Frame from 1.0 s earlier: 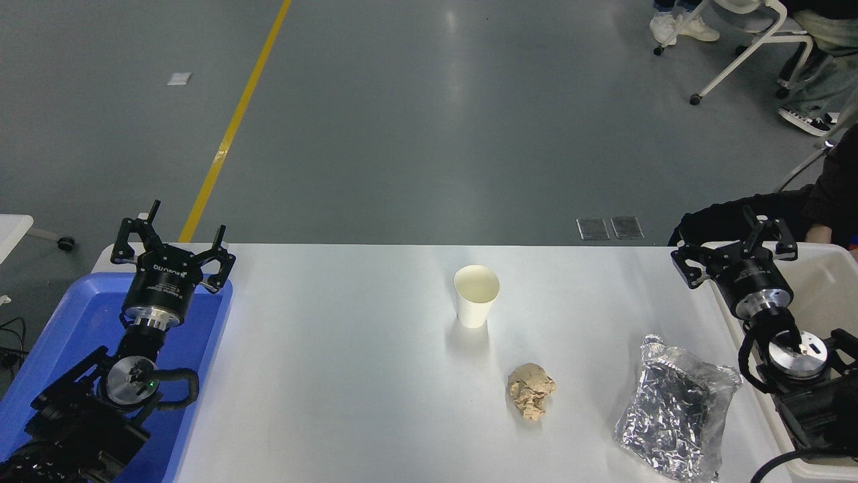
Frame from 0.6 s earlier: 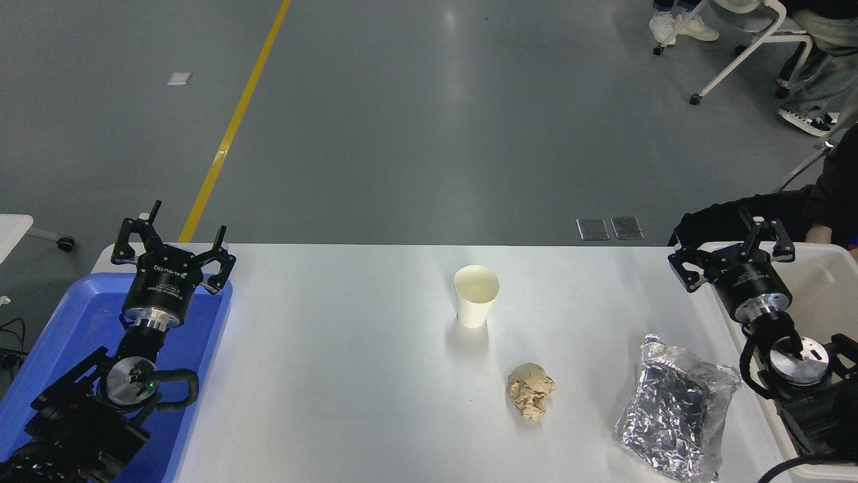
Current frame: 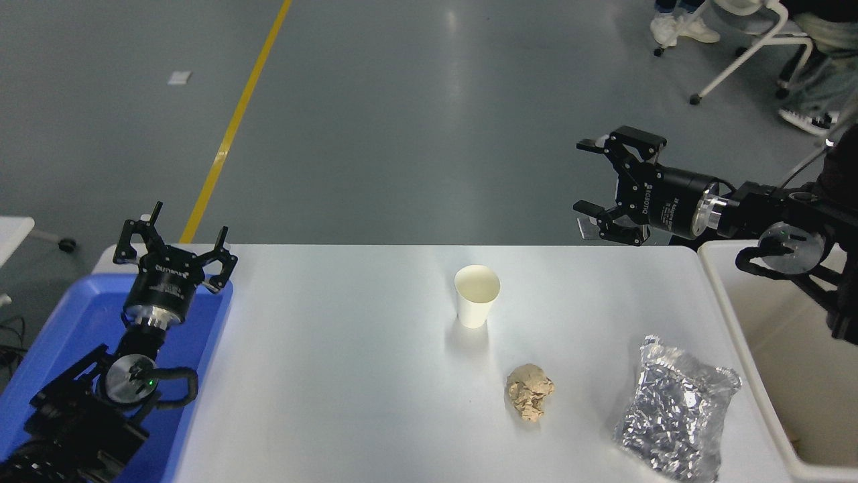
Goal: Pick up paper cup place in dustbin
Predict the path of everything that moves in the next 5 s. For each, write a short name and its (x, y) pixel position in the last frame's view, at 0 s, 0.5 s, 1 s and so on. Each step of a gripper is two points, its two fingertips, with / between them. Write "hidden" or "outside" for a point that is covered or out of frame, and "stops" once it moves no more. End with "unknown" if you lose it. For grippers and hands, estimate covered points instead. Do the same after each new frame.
robot's right gripper: (572, 150)/(570, 208) (532, 246)/(584, 262) (545, 298)/(617, 291) (568, 293)/(648, 290) (476, 236)/(538, 233) (479, 251)/(529, 252) (496, 273)/(544, 275) (494, 284)/(541, 290) (495, 298)/(528, 304) (508, 304)/(508, 304) (494, 285)/(494, 285)

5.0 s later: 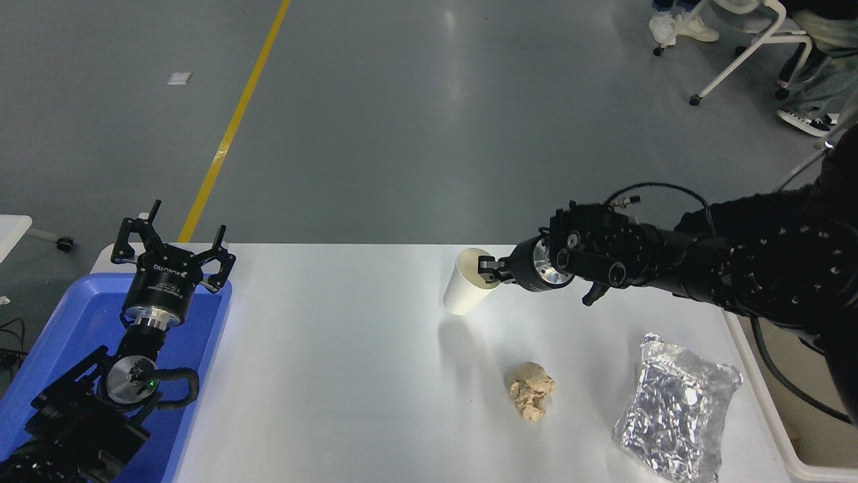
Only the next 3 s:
white paper cup: (471, 282) (491, 220) (558, 165) (775, 163) (841, 254) (821, 310) (797, 341)
robot's right gripper: (491, 282)/(491, 282) (508, 222)/(508, 222) (567, 160)/(567, 160) outside outside (831, 317)/(831, 317) (814, 335)/(841, 385)

